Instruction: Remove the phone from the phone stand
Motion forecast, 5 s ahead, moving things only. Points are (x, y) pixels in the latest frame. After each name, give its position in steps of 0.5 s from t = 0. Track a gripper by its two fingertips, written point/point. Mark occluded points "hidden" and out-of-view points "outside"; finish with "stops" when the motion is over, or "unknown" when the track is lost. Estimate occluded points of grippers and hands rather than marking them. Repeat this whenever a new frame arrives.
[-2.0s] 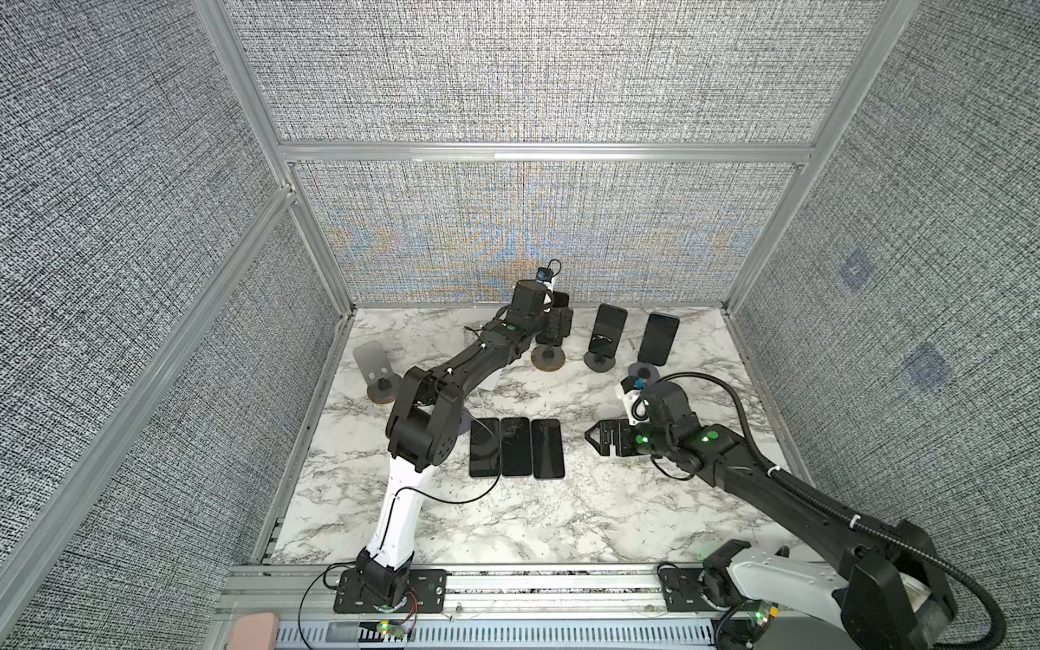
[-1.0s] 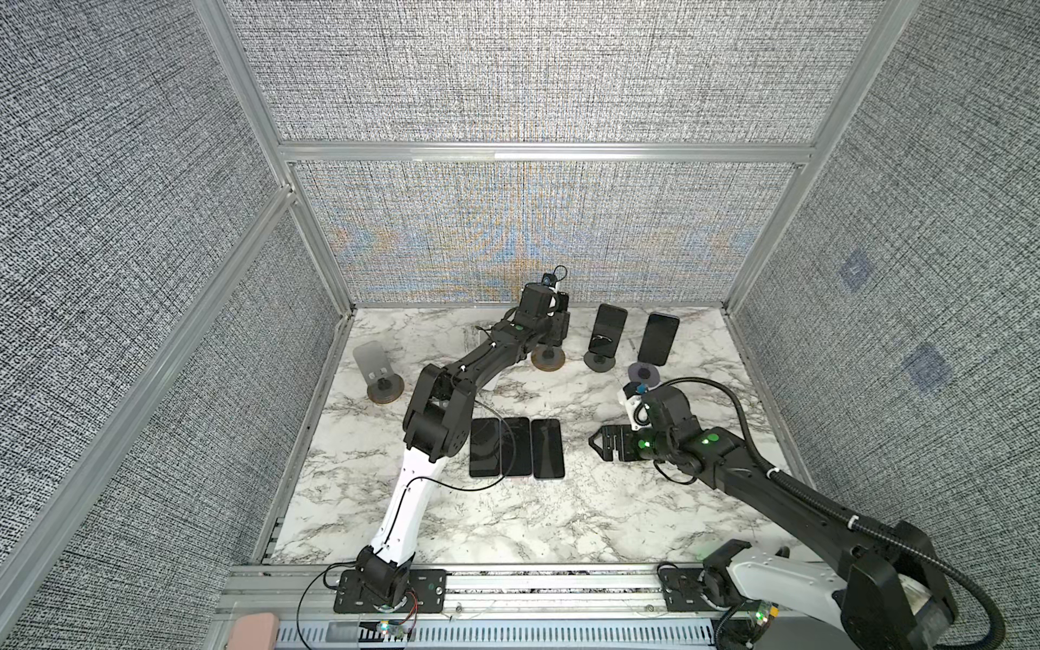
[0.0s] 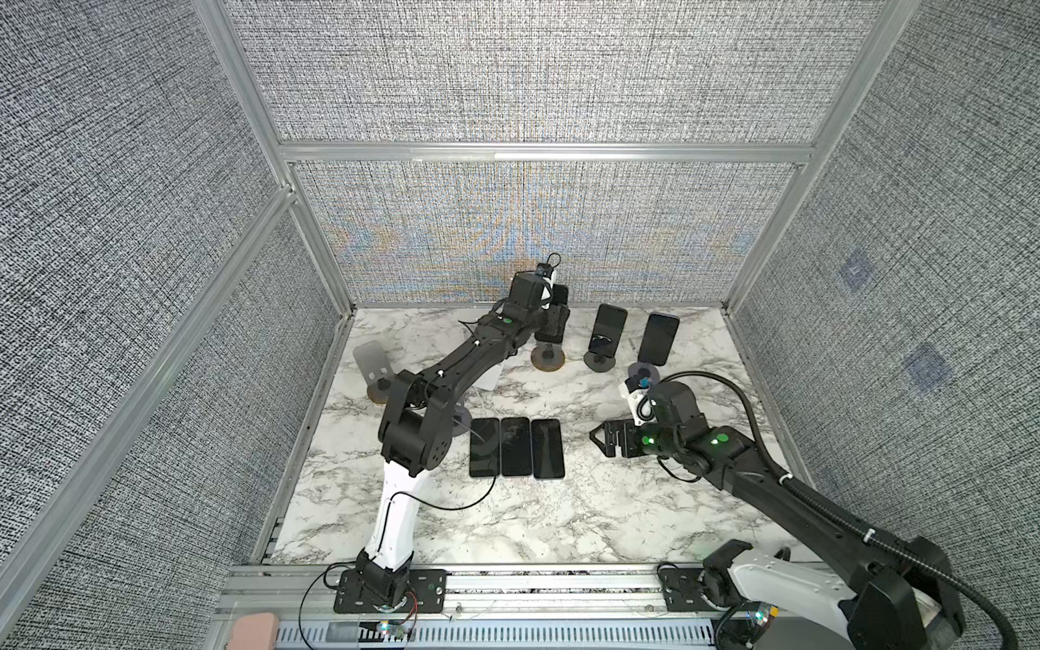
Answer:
black phone: (552, 315) (543, 349) (541, 377) (543, 380) (541, 382) (540, 383) (557, 396) (586, 418) (588, 429) (584, 437) (580, 445)
robot's left gripper: (542, 306)/(568, 311) (536, 345)/(560, 345) (538, 375)/(558, 371) (539, 378)/(558, 374) (539, 381)/(558, 377) (538, 381)/(557, 377) (530, 377)/(558, 372) (507, 396)/(539, 394) (460, 442)/(496, 438) stops
robot's right gripper: (591, 435)/(624, 432) (584, 408)/(607, 401) (564, 400)/(574, 397) (554, 397)/(564, 394) (552, 394)/(556, 393) (552, 394)/(552, 394) (552, 395)/(553, 395) (595, 419)/(595, 419) (598, 454)/(598, 454) stops

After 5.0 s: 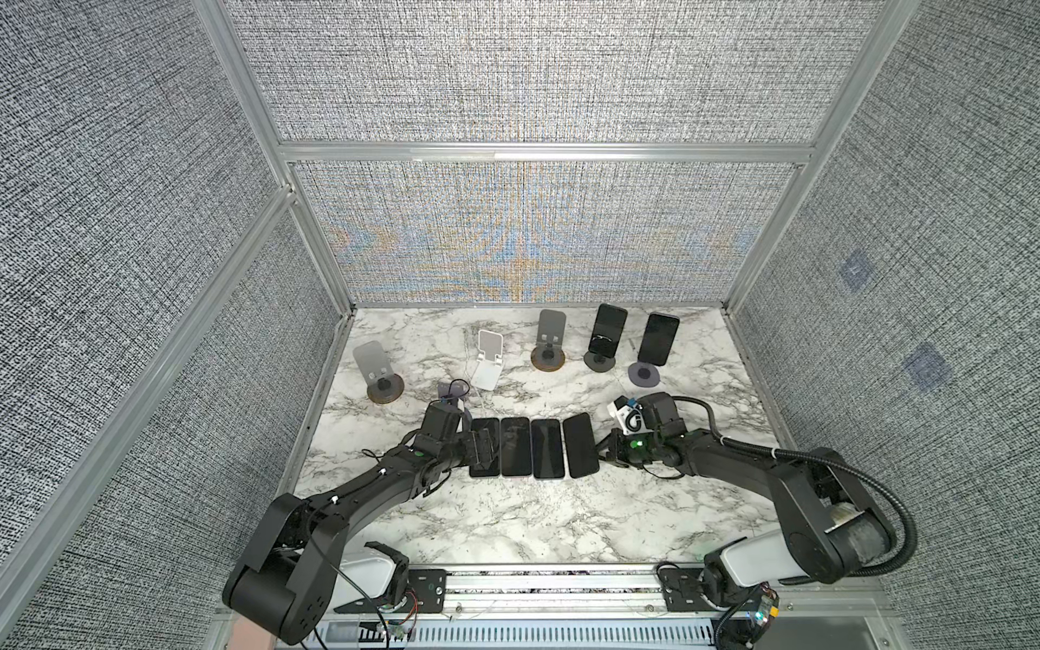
robot's left gripper: (459, 448)/(494, 442) (460, 448)/(496, 442) (461, 449)/(497, 444) (460, 451)/(496, 446) (460, 451)/(496, 446) (459, 440)/(496, 436) (448, 390)/(490, 392) (451, 381)/(492, 387) stops
robot's right gripper: (591, 454)/(591, 454) (585, 453)/(586, 453) (583, 455)/(591, 458) (578, 452)/(591, 456) (572, 448)/(593, 453) (577, 444)/(608, 451) (622, 392)/(663, 399) (657, 346)/(700, 353) (648, 327)/(689, 337) (649, 322)/(688, 335) (644, 320)/(682, 332)

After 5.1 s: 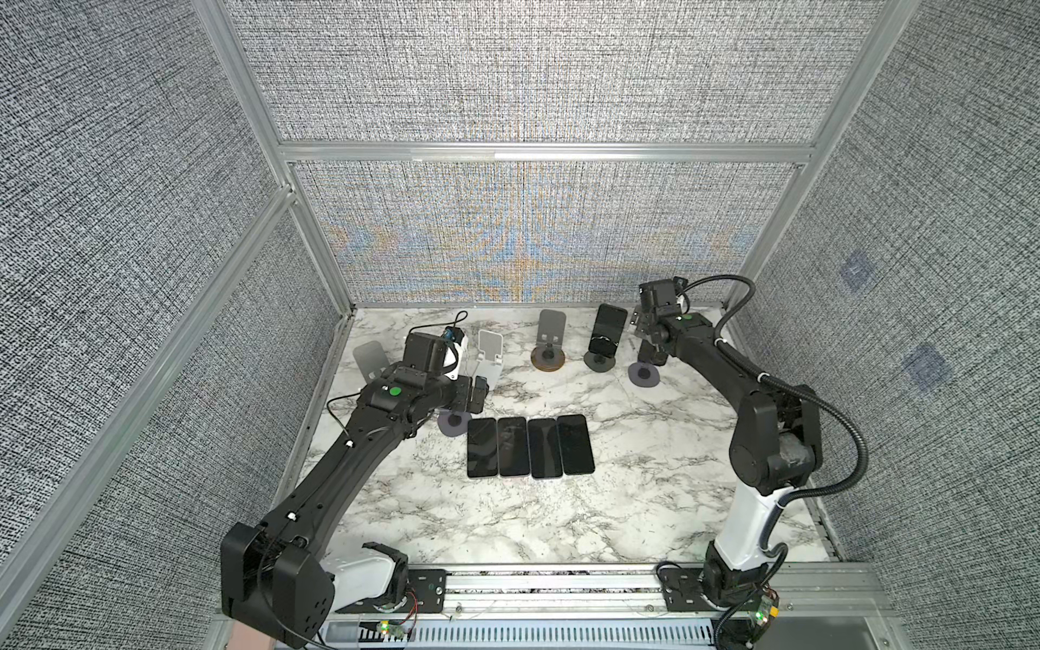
blue-backed phone: (658, 340) (658, 340) (658, 340) (663, 343) (688, 360) (712, 377) stops
robot's right gripper: (645, 320)/(683, 333) (647, 321)/(683, 332) (647, 321)/(679, 329) (649, 322)/(675, 328) (649, 321)/(674, 328) (690, 331)/(729, 348) (701, 349)/(733, 372) (700, 359)/(724, 386) (698, 364)/(719, 392) (700, 369)/(719, 393) (702, 378)/(719, 396)

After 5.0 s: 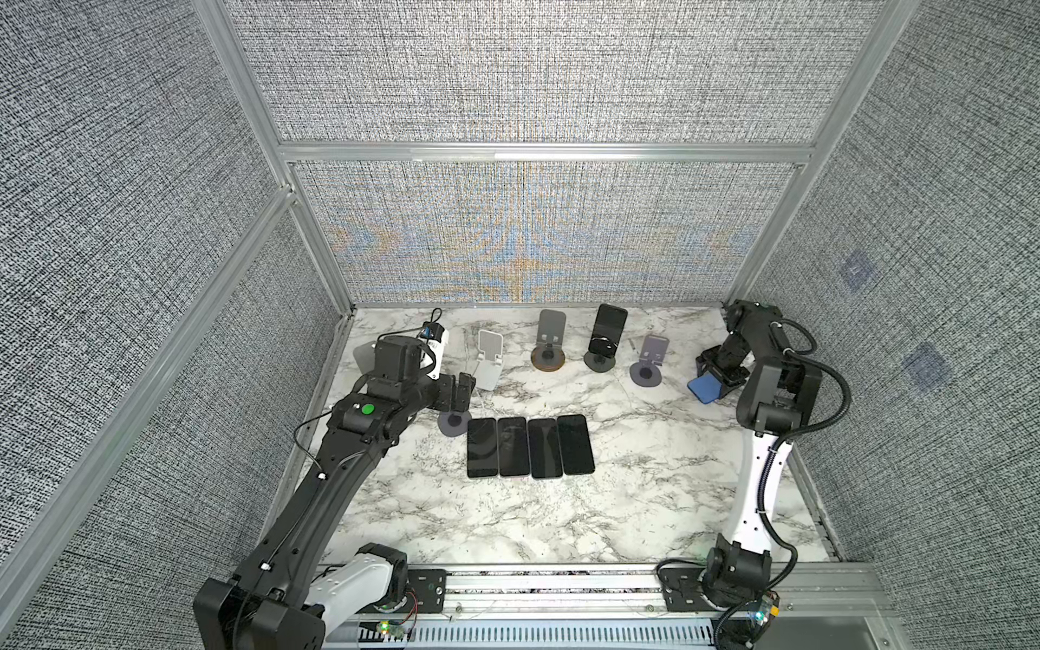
blue-backed phone: (715, 382) (713, 403) (690, 422) (666, 439) (634, 424) (612, 416) (596, 411) (591, 408) (587, 403) (585, 388) (591, 378)
robot's left gripper: (431, 373)/(474, 381) (432, 374)/(474, 382) (448, 382)/(488, 387) (482, 386)/(519, 388) (525, 390)/(554, 386) (544, 389)/(574, 382) (562, 392)/(586, 389) (578, 393)/(588, 391) (580, 391)/(583, 390) (580, 366)/(582, 365) (586, 357)/(587, 356)
robot's right gripper: (702, 378)/(719, 396) (696, 401)/(717, 418) (666, 423)/(689, 438) (648, 439)/(673, 450) (621, 427)/(642, 436) (601, 422)/(618, 427) (588, 419)/(604, 421) (582, 416)/(598, 418) (582, 405)/(600, 409) (606, 398)/(611, 407) (594, 395)/(595, 401)

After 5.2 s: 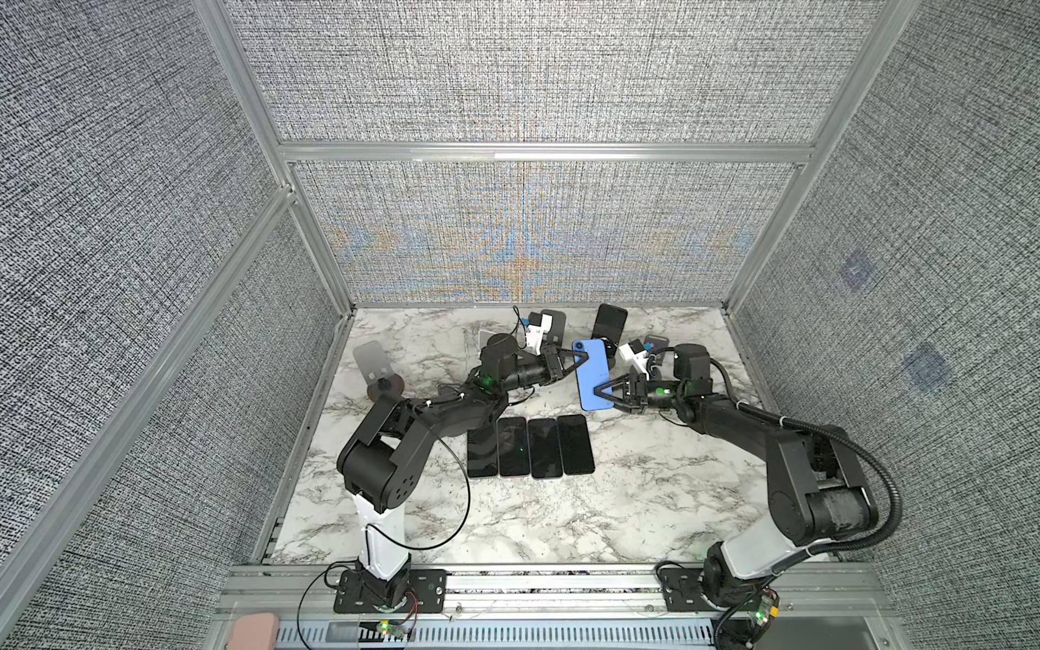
robot's right gripper: (594, 391)/(595, 396) (594, 390)/(595, 392) (594, 390)/(594, 390) (590, 402)/(590, 401) (598, 399)/(599, 399) (595, 400)/(596, 399) (583, 398)/(606, 388) (612, 384)/(637, 386) (603, 376)/(608, 381) (581, 375)/(583, 380) (580, 376)/(581, 379)

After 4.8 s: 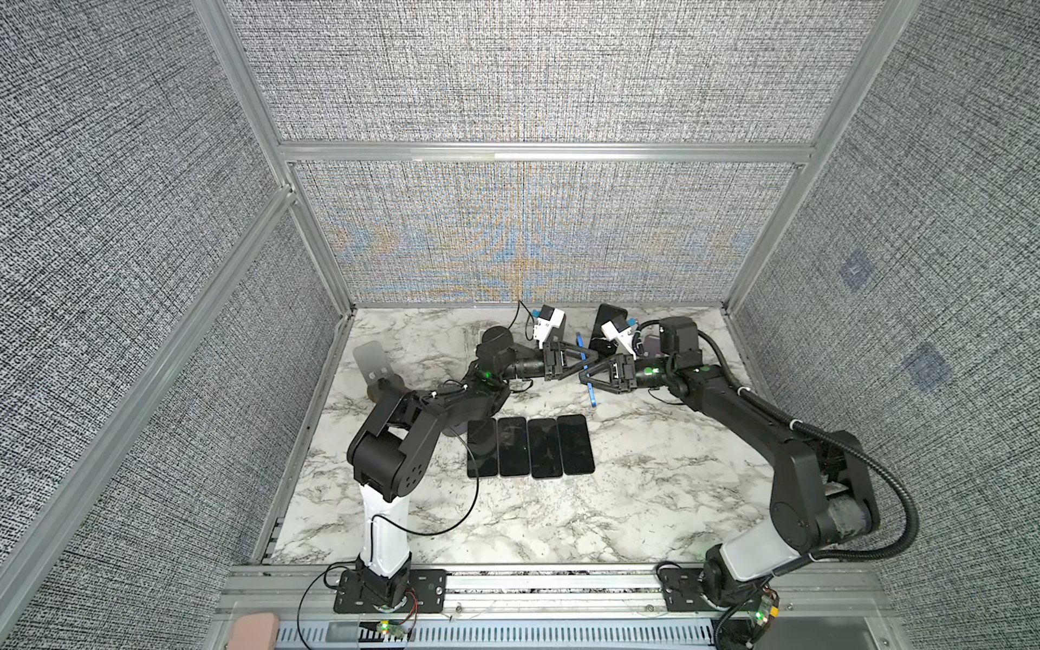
blue-backed phone: (587, 372) (593, 375) (616, 405) (625, 436) (616, 439) (608, 442) stops
robot's left gripper: (592, 361)/(596, 356) (583, 356)/(593, 353) (528, 356)/(553, 354) (480, 382)/(513, 382) (471, 390)/(504, 391) stops
robot's right gripper: (580, 376)/(581, 380) (583, 372)/(587, 376) (602, 422)/(626, 423) (607, 440)/(633, 438) (596, 446)/(621, 444) (592, 448)/(621, 446) (589, 448)/(619, 446) (619, 440)/(641, 440) (626, 442)/(632, 442) (619, 442)/(626, 442) (614, 396)/(655, 402)

